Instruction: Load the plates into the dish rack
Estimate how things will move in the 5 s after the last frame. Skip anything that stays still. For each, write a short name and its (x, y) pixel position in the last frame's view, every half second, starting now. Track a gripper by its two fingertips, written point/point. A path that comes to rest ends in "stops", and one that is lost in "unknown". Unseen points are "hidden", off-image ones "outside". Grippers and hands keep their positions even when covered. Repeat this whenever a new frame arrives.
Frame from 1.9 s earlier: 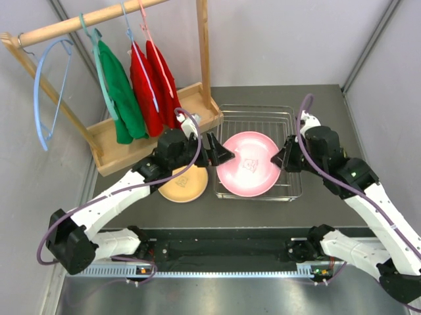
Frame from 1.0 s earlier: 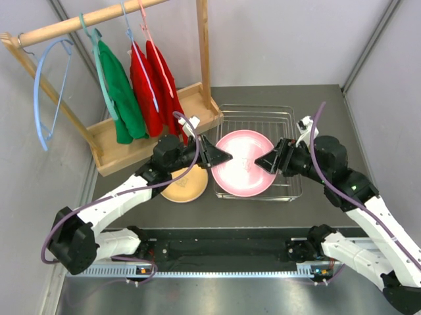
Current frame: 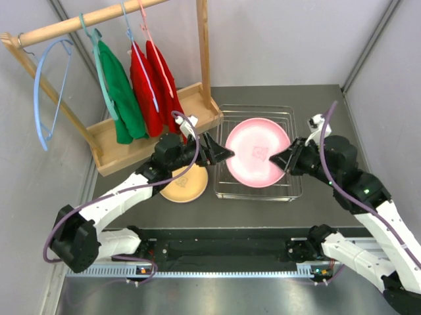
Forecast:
pink plate: (258, 152) (294, 142) (298, 147) (299, 152) (296, 154) (293, 156) (292, 157) (293, 158) (290, 153) (285, 138) (282, 140)
wire dish rack: (257, 153) (257, 153) (257, 153) (257, 153) (257, 153) (257, 153) (259, 153) (259, 154) (255, 155) (250, 159) (250, 159)
robot's left gripper: (221, 154)/(233, 152) (191, 147)/(211, 146) (188, 150)/(208, 150) (186, 151)/(207, 151) (185, 152)/(206, 152) (184, 152)/(205, 151) (184, 152)/(205, 151) (184, 152)/(205, 152) (183, 154)/(204, 153) (184, 155)/(205, 154) (187, 157)/(208, 157)
robot's right gripper: (272, 157)/(274, 157) (310, 145)/(314, 146) (321, 148)/(325, 148) (312, 150)/(315, 150) (306, 150)/(310, 149) (301, 155)/(304, 155) (293, 156)/(311, 155) (291, 163)/(304, 162) (297, 162)/(300, 161) (301, 144)/(305, 144) (295, 146)/(299, 146)

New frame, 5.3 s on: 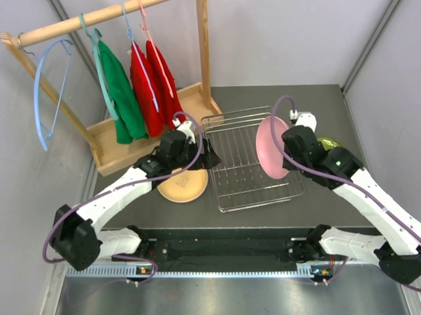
pink plate: (274, 148) (285, 151) (287, 153) (285, 151) (268, 152) (252, 152) (247, 152) (241, 152) (226, 155) (214, 152) (215, 145)
wire dish rack: (250, 159) (256, 156) (262, 153) stops
robot's left gripper: (201, 162)/(220, 161) (214, 162)/(232, 159) (217, 152)/(236, 150) (207, 143)/(227, 142) (212, 146)/(230, 146) (222, 147)/(236, 146) (226, 149)/(234, 149) (224, 149)/(225, 149) (210, 158)/(212, 158) (188, 151)/(190, 151) (197, 144)/(200, 143)
robot's right gripper: (286, 157)/(290, 157) (298, 161)/(302, 161) (300, 164)/(304, 164) (296, 162)/(299, 162) (274, 158)/(277, 159) (260, 163)/(262, 164) (253, 163)/(255, 163) (249, 162)/(256, 164) (255, 161)/(271, 164) (278, 164)/(299, 169) (289, 166)/(312, 173)

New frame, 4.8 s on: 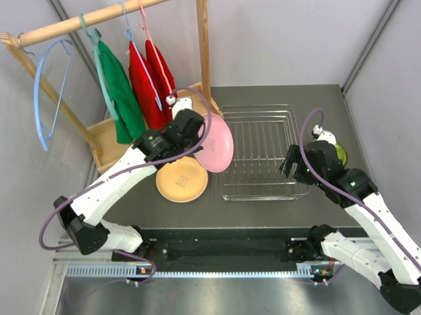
pink plate: (213, 143) (218, 148) (223, 152) (227, 154) (230, 158) (235, 160) (239, 161) (239, 163) (239, 163) (232, 163) (229, 163)
robot's left gripper: (193, 142)/(195, 142) (203, 145)/(206, 145) (208, 149)/(211, 149) (213, 151)/(216, 151) (205, 154)/(225, 155) (191, 152)/(218, 150) (202, 153)/(228, 153) (225, 146)/(251, 148) (228, 154)/(252, 159) (200, 150)/(226, 150) (191, 157)/(217, 155)
robot's right gripper: (282, 167)/(305, 172) (292, 167)/(315, 174) (291, 167)/(314, 174) (290, 168)/(313, 174) (289, 168)/(312, 175) (283, 173)/(305, 178) (280, 173)/(301, 178) (276, 170)/(297, 176) (280, 171)/(302, 178) (280, 172)/(301, 178) (277, 173)/(299, 179)

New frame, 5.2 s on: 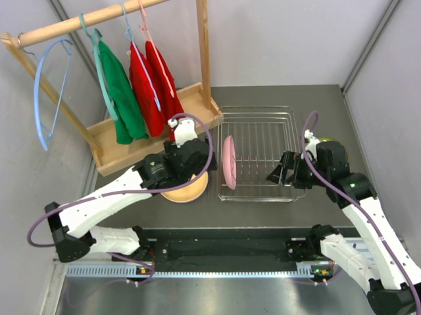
pink plate: (229, 163) (229, 163) (229, 160) (229, 155) stops
yellow plate: (182, 180) (182, 180) (182, 180) (182, 180) (182, 180) (182, 180) (183, 181) (188, 182) (184, 168) (187, 162) (202, 166)
robot's left gripper: (186, 159)/(212, 156) (173, 159)/(199, 152) (162, 166)/(187, 158) (161, 173)/(185, 166) (150, 192)/(171, 182) (155, 197)/(172, 187) (161, 197)/(169, 192) (163, 194)/(164, 193) (158, 179)/(159, 179) (149, 167)/(149, 167) (174, 171)/(174, 170)
robot's right gripper: (267, 178)/(286, 180) (242, 222)/(254, 215) (222, 208)/(238, 202) (218, 200)/(235, 193) (245, 190)/(262, 180) (251, 185)/(271, 178) (255, 184)/(276, 178) (255, 183)/(276, 177) (253, 184)/(274, 178) (240, 179)/(260, 174) (227, 167)/(245, 163)

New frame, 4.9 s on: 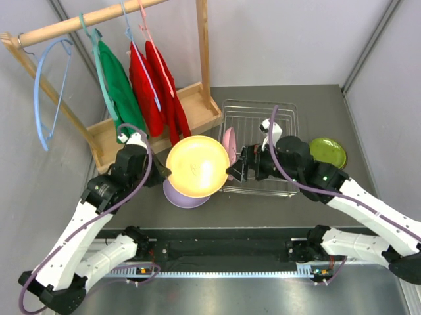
yellow plate: (198, 166) (215, 169) (222, 174) (222, 174) (221, 173) (227, 160) (233, 146) (237, 139) stops
robot's left gripper: (169, 172)/(169, 171) (188, 171)/(188, 171) (191, 164)/(200, 162) (196, 165)/(205, 162) (207, 165)/(209, 164) (205, 153)/(207, 152) (215, 138)/(219, 138) (222, 130)/(227, 131) (226, 131)/(230, 132) (227, 134)/(232, 135) (226, 130)/(230, 131)
robot's right gripper: (227, 169)/(246, 164) (230, 165)/(234, 165) (237, 170)/(239, 170) (238, 167)/(239, 167) (235, 167)/(237, 167) (247, 163)/(263, 164) (271, 166)/(291, 170) (278, 167)/(298, 171) (277, 167)/(299, 171) (282, 162)/(306, 170) (284, 164)/(305, 174)

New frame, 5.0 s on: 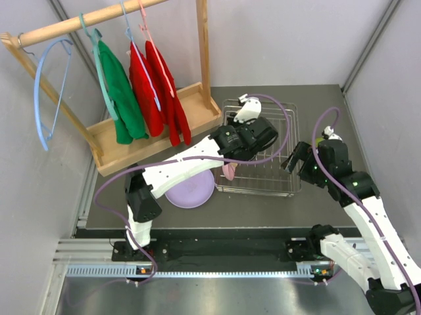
yellow plate: (237, 141) (238, 144) (237, 152) stops
purple plate: (189, 184) (189, 184) (189, 184) (189, 184) (189, 184) (189, 184) (189, 184) (192, 183) (186, 173) (182, 154) (216, 161)
robot's left gripper: (226, 130)/(230, 131) (227, 135)/(231, 136) (224, 137)/(235, 139) (216, 130)/(240, 133) (163, 150)/(188, 143) (157, 185)/(178, 175) (161, 200)/(179, 188) (171, 200)/(175, 197) (165, 186)/(165, 186) (157, 166)/(157, 166) (184, 164)/(184, 164)
robot's right gripper: (284, 164)/(305, 174) (282, 164)/(304, 173) (282, 166)/(303, 175) (282, 166)/(303, 175) (280, 166)/(302, 175) (278, 167)/(298, 175) (276, 166)/(296, 174) (273, 167)/(293, 175) (269, 167)/(288, 174) (264, 168)/(280, 172) (259, 162)/(273, 164)

